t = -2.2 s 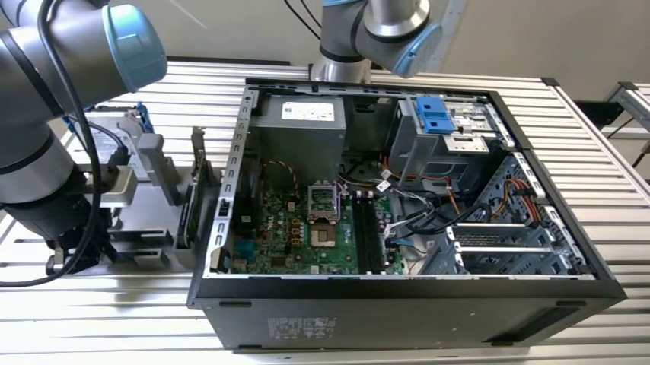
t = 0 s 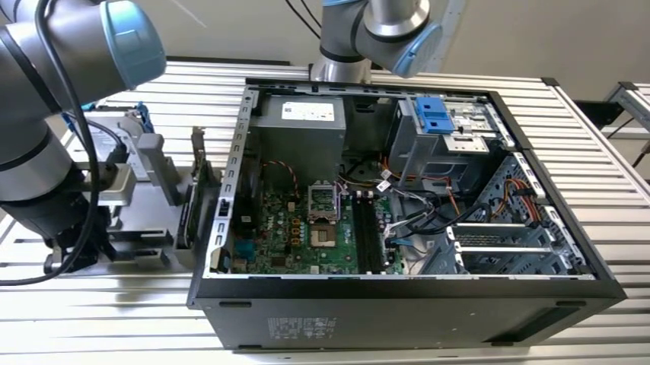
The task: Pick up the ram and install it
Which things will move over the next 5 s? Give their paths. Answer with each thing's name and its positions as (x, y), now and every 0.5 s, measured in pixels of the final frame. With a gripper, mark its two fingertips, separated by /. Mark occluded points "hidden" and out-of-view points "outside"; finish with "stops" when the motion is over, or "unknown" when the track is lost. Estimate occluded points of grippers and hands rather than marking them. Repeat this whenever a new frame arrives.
RAM stick: (106, 254) (102, 251) (98, 248) (95, 245) (95, 245) (94, 244) (92, 243) (89, 241) (87, 239) stops
gripper: (107, 259)/(107, 259) (104, 256)/(104, 256) (102, 253)/(102, 253) (100, 250)/(100, 250) (99, 250)/(99, 250) (99, 250)/(99, 250) (98, 249)/(98, 249) (96, 246)/(96, 246) (94, 244)/(94, 244) (92, 242)/(92, 242) (90, 239)/(90, 239)

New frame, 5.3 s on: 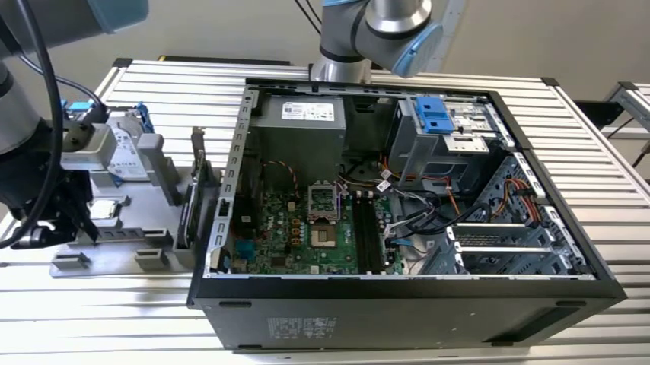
RAM stick: (82, 235) (81, 233) (79, 232) (78, 230) (77, 228) (76, 227) (75, 225) (74, 223) (72, 220) (71, 218) (69, 216)
gripper: (88, 238)/(88, 238) (87, 236)/(87, 236) (85, 234)/(85, 234) (83, 232)/(83, 232) (82, 231)/(82, 231) (81, 230)/(81, 230) (79, 228)/(79, 228) (77, 226)/(77, 226) (75, 223)/(75, 223) (72, 221)/(72, 221) (70, 218)/(70, 218)

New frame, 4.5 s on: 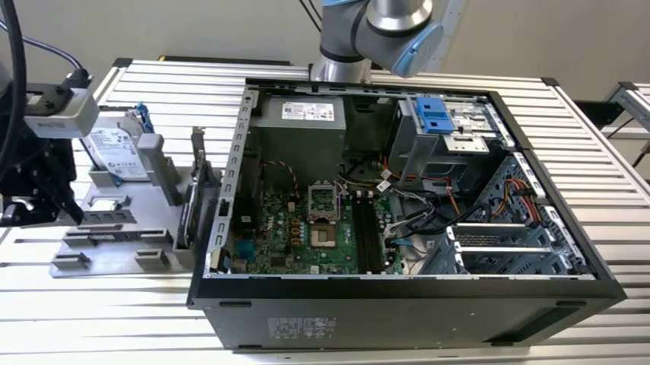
RAM stick: (71, 218) (69, 216) (67, 213) (65, 209) (63, 207) (60, 204) (58, 201) (55, 198) (52, 194) (49, 190) (46, 186)
gripper: (72, 221)/(72, 221) (70, 218)/(70, 218) (68, 216)/(68, 216) (65, 213)/(65, 213) (62, 210)/(62, 210) (59, 207)/(59, 207) (56, 203)/(56, 203) (53, 200)/(53, 200) (49, 196)/(49, 196) (46, 192)/(46, 192) (42, 188)/(42, 188)

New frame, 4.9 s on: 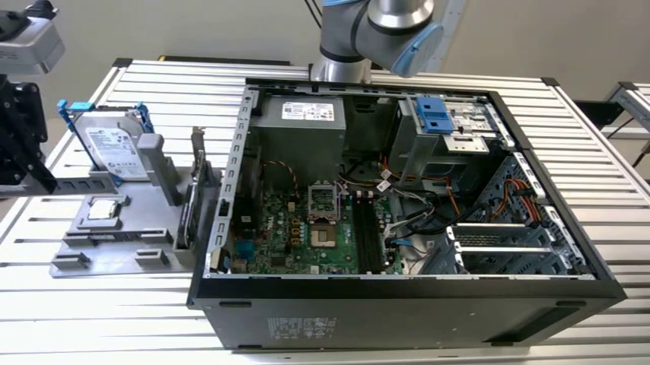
RAM stick: (47, 187) (45, 184) (43, 181) (41, 179) (39, 176) (42, 175) (46, 175) (50, 175) (54, 175) (60, 175) (67, 175)
gripper: (43, 189)/(43, 189) (39, 185)/(39, 185) (36, 181)/(36, 181) (34, 178)/(34, 178) (34, 178)/(34, 178) (37, 178)/(37, 178) (43, 178)/(43, 178) (48, 178)/(48, 178) (54, 179)/(54, 179) (60, 179)/(60, 179) (66, 179)/(66, 179)

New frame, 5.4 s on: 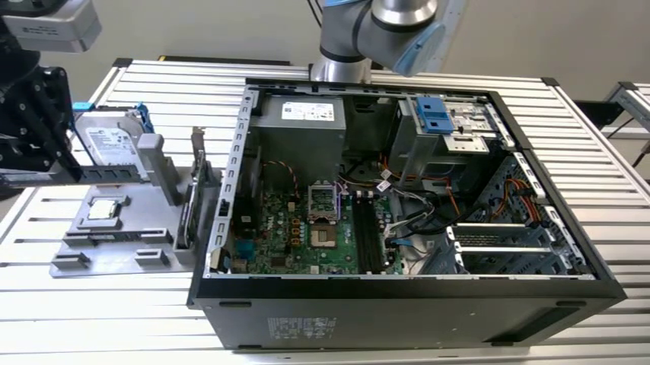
RAM stick: (72, 175) (81, 175) (88, 174) (93, 173) (98, 172) (104, 172) (110, 171) (118, 171) (128, 171) (138, 172) (149, 172)
gripper: (72, 179)/(72, 179) (82, 179)/(82, 179) (88, 178)/(88, 178) (92, 176)/(92, 176) (96, 174)/(96, 174) (101, 173)/(101, 173) (109, 173)/(109, 173) (118, 173)/(118, 173) (129, 173)/(129, 173) (140, 173)/(140, 173) (150, 173)/(150, 173)

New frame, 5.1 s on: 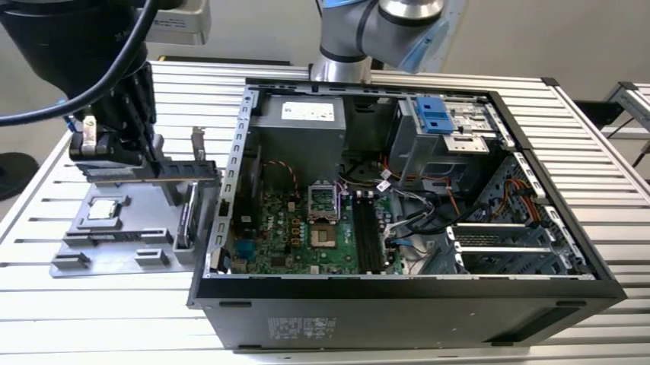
RAM stick: (151, 172) (159, 172) (167, 172) (176, 172) (183, 172) (191, 172) (201, 171) (210, 171) (219, 171) (228, 171) (237, 171)
gripper: (152, 173)/(152, 173) (159, 173)/(159, 173) (168, 173)/(168, 173) (177, 173)/(177, 173) (187, 173)/(187, 173) (196, 173)/(196, 173) (205, 173)/(205, 173) (213, 173)/(213, 173) (222, 173)/(222, 173) (230, 173)/(230, 173) (239, 173)/(239, 173)

